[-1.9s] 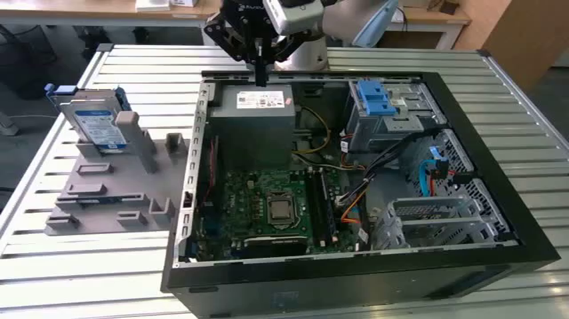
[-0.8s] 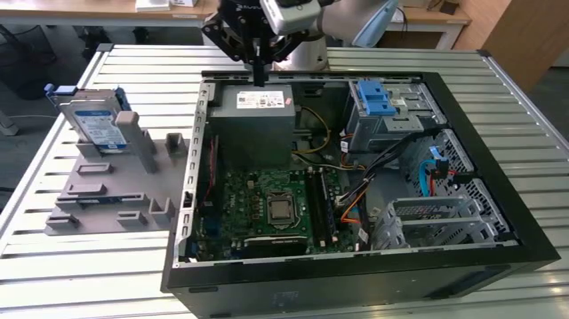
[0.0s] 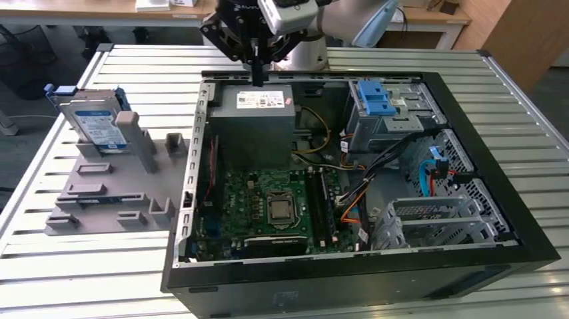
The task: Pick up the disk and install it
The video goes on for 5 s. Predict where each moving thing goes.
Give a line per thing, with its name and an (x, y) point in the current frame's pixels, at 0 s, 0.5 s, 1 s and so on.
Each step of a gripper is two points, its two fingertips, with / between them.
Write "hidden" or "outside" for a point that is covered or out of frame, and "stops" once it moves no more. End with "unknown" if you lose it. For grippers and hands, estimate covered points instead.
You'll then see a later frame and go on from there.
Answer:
gripper: (259, 85)/(258, 85) (256, 85)/(256, 85) (254, 85)/(253, 85) (251, 85)/(251, 85) (248, 85)/(248, 85) (245, 84)/(245, 84) (243, 84)/(242, 84) (240, 83)/(239, 83) (236, 82)/(236, 82) (233, 82)/(232, 82) (230, 81)/(229, 81)

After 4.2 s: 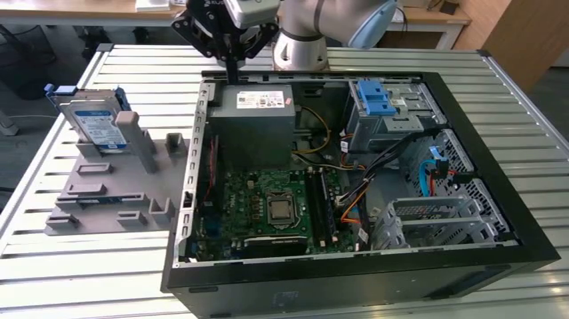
gripper: (235, 82)/(234, 82) (232, 81)/(231, 81) (228, 81)/(228, 81) (219, 80)/(219, 80) (215, 79)/(215, 79) (212, 78)/(212, 78) (209, 78)/(209, 78) (206, 77)/(206, 77) (203, 77)/(202, 77) (200, 76)/(199, 76) (196, 76)/(196, 76)

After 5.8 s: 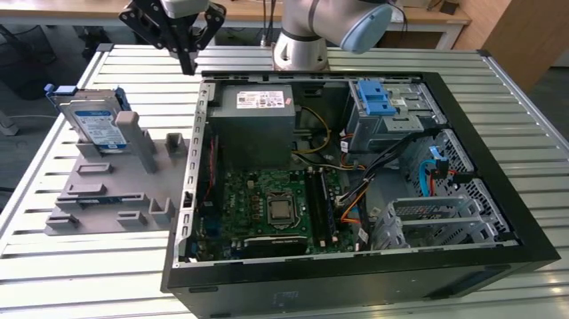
gripper: (191, 74)/(190, 74) (187, 73)/(187, 73) (183, 73)/(183, 73) (180, 72)/(180, 72) (177, 72)/(176, 72) (173, 71)/(173, 71) (170, 70)/(169, 70) (166, 69)/(166, 69) (162, 69)/(162, 69) (159, 68)/(158, 68) (156, 67)/(156, 67)

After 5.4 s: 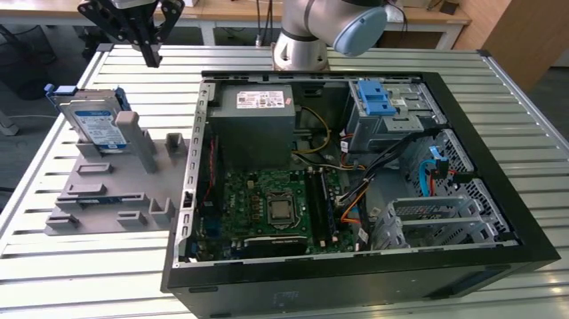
gripper: (156, 67)/(156, 67) (156, 68)/(155, 68) (153, 68)/(153, 68) (149, 68)/(149, 68) (143, 68)/(142, 68) (136, 68)/(135, 68) (134, 68)/(133, 68) (133, 68)/(133, 68) (132, 68)/(132, 68) (130, 68)/(129, 68) (126, 68)/(126, 68)

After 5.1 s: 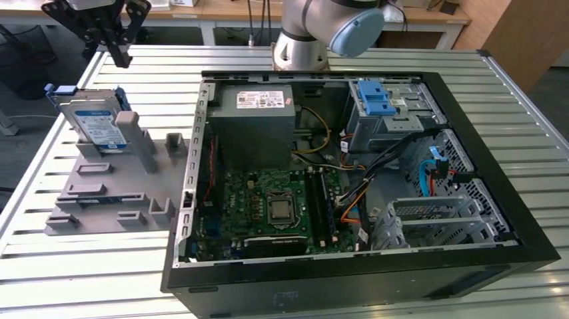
gripper: (126, 68)/(125, 68) (122, 68)/(122, 68) (118, 68)/(118, 68) (115, 68)/(115, 68) (112, 69)/(112, 69) (108, 69)/(108, 69) (104, 70)/(103, 70) (99, 71)/(99, 71) (95, 73)/(95, 73) (91, 73)/(91, 73) (87, 74)/(87, 74)

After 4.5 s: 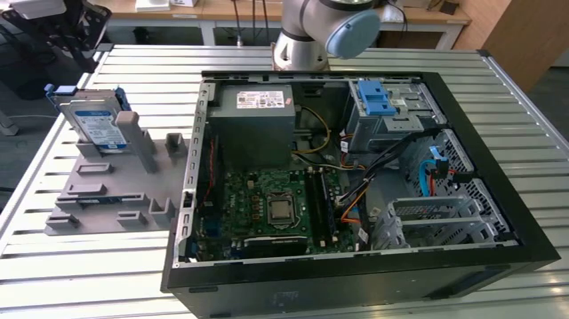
gripper: (91, 73)/(91, 73) (87, 74)/(87, 74) (82, 74)/(82, 74) (79, 74)/(78, 74) (75, 74)/(74, 74) (71, 74)/(70, 74) (67, 74)/(67, 74) (63, 73)/(62, 73) (58, 73)/(58, 73) stops

